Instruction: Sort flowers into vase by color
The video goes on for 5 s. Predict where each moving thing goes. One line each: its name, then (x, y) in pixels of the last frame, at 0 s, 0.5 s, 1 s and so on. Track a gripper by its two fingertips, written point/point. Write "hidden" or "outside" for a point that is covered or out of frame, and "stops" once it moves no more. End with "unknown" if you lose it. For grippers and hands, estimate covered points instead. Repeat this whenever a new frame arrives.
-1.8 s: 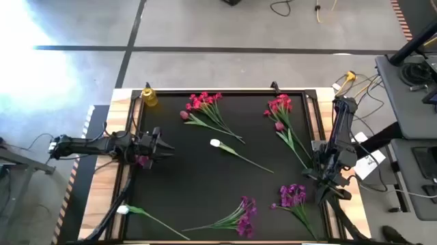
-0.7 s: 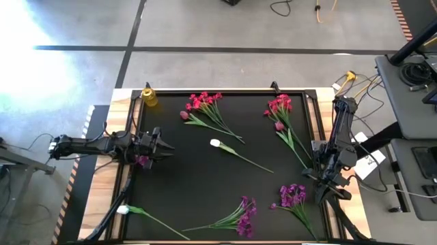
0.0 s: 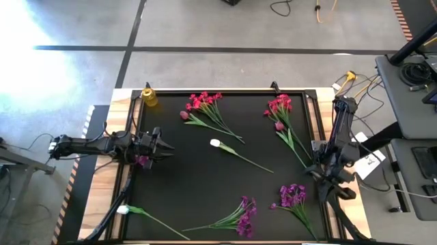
white tulip: (238, 154) (238, 154) (238, 154) (238, 154) (238, 153) (238, 152) (237, 149) (227, 152) (215, 161) (212, 163) (210, 163)
left gripper: (175, 148)/(173, 154) (175, 148)/(173, 154) (175, 148)/(173, 154) (175, 148)/(173, 154) (173, 146)/(172, 152) (170, 142)/(169, 149) (172, 142)/(170, 148) (179, 147)/(177, 153) (197, 156)/(195, 164) (207, 158)/(204, 169) (212, 162)/(211, 165)
right gripper: (304, 169)/(306, 174) (294, 172)/(296, 176) (278, 170)/(280, 176) (253, 163)/(254, 173) (239, 156)/(238, 167) (233, 148)/(230, 158) (229, 145)/(227, 150) (224, 149)/(223, 152) (216, 161)/(215, 163) stops

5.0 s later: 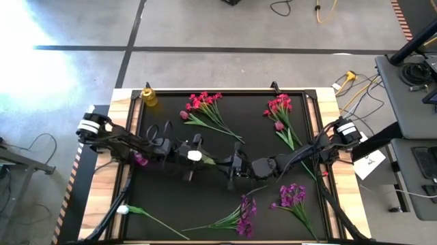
white tulip: (210, 163) (201, 146) (139, 103) (137, 87) (137, 74) (138, 74) (139, 75) (139, 84) (139, 91) stops
left gripper: (212, 162)/(211, 165) (205, 146)/(205, 149) (145, 99)/(147, 101) (139, 83)/(141, 84) (135, 70)/(137, 71) (136, 71)/(138, 72) (138, 72)/(140, 74) (137, 75)/(147, 80) (130, 78)/(144, 87) (131, 121)/(147, 126) (141, 191)/(157, 188)
right gripper: (214, 163)/(214, 166) (218, 165)/(218, 179) (218, 165)/(216, 180) (218, 169)/(217, 183) (218, 171)/(218, 186) stops

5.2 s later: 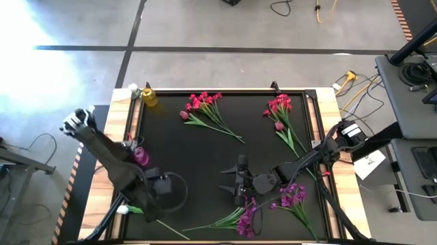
white tulip with bright leaves: (149, 218) (149, 218) (148, 218) (165, 214) (200, 189) (208, 186) (209, 186) (208, 178) (210, 163) (208, 174) (210, 167)
purple flower bunch: (231, 219) (231, 219) (231, 219) (231, 219) (231, 219) (232, 220) (232, 219) (231, 206) (218, 173) stops
left gripper: (145, 219)/(162, 212) (143, 219)/(155, 211) (144, 216)/(147, 213) (155, 207)/(158, 205) (192, 178)/(195, 179) (203, 174)/(206, 176) (203, 174)/(207, 176) (180, 165)/(199, 173) (173, 148)/(182, 161) (189, 160)/(192, 178) (207, 165)/(207, 180)
right gripper: (220, 172)/(219, 186) (220, 172)/(219, 186) (221, 172)/(219, 186) (221, 172)/(220, 186) (215, 177)/(214, 189) (212, 178)/(212, 189) (211, 183)/(211, 186) (210, 176)/(210, 179) (214, 165)/(214, 168) (212, 176)/(212, 179) (213, 169)/(213, 171)

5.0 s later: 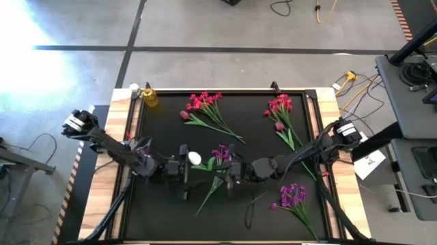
white tulip with bright leaves: (210, 167) (213, 169) (160, 110) (150, 84) (150, 70) (144, 67) (139, 59) (139, 61) (141, 63) stops
left gripper: (207, 165)/(207, 180) (211, 169)/(211, 172) (163, 111)/(164, 114) (151, 84)/(154, 85) (148, 66)/(151, 67) (143, 63)/(146, 65) (137, 53)/(140, 54) (137, 55)/(140, 56) (139, 57)/(142, 58) (139, 55)/(151, 60) (135, 62)/(151, 73)
right gripper: (213, 169)/(213, 171) (214, 169)/(214, 172) (215, 174)/(213, 189) (216, 176)/(213, 192) (216, 176)/(214, 191) (216, 176)/(214, 191) (216, 176)/(214, 191) (218, 176)/(216, 192) (219, 176)/(217, 191) (222, 174)/(219, 190) (223, 161)/(222, 176)

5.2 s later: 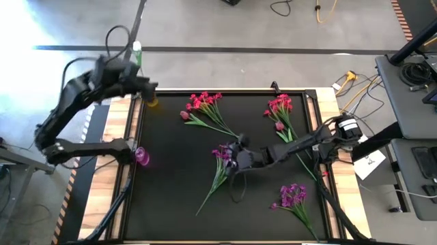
purple flower bunch: (218, 173) (218, 173) (220, 173) (220, 173) (209, 168) (195, 162) (190, 159) stops
purple glass vase: (142, 157) (142, 157) (142, 157) (142, 157) (142, 157) (142, 157) (142, 157) (141, 157) (141, 157) (144, 156) (152, 154)
left gripper: (132, 67)/(147, 80) (161, 123)/(165, 131) (189, 156)/(187, 171) (211, 169)/(206, 190) (200, 164)/(196, 181) (180, 155)/(178, 168) (153, 148)/(157, 163) (138, 146)/(148, 156) (137, 148)/(146, 154) (140, 148)/(148, 152) (147, 147)/(155, 150)
right gripper: (223, 153)/(224, 168) (224, 164)/(224, 179) (230, 174)/(229, 187) (237, 174)/(238, 188) (239, 176)/(241, 190) (239, 178)/(242, 192) stops

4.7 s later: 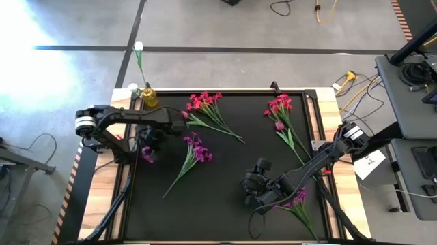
purple flower bunch: (190, 159) (190, 159) (190, 159) (190, 159) (190, 159) (185, 151) (179, 141) (173, 131) (163, 128) (157, 126) (155, 125)
purple glass vase: (147, 154) (154, 153) (154, 154) (155, 153) (156, 153) (156, 153) (156, 153) (156, 153) (156, 153) (156, 153) (156, 157)
left gripper: (143, 147)/(151, 151) (150, 146)/(157, 150) (148, 146)/(161, 151) (163, 155)/(176, 160) (179, 164)/(190, 169) (178, 159)/(187, 163) (173, 149)/(179, 153) (169, 140)/(171, 143) (159, 138)/(160, 140) (153, 136)/(154, 139) (152, 138)/(153, 140)

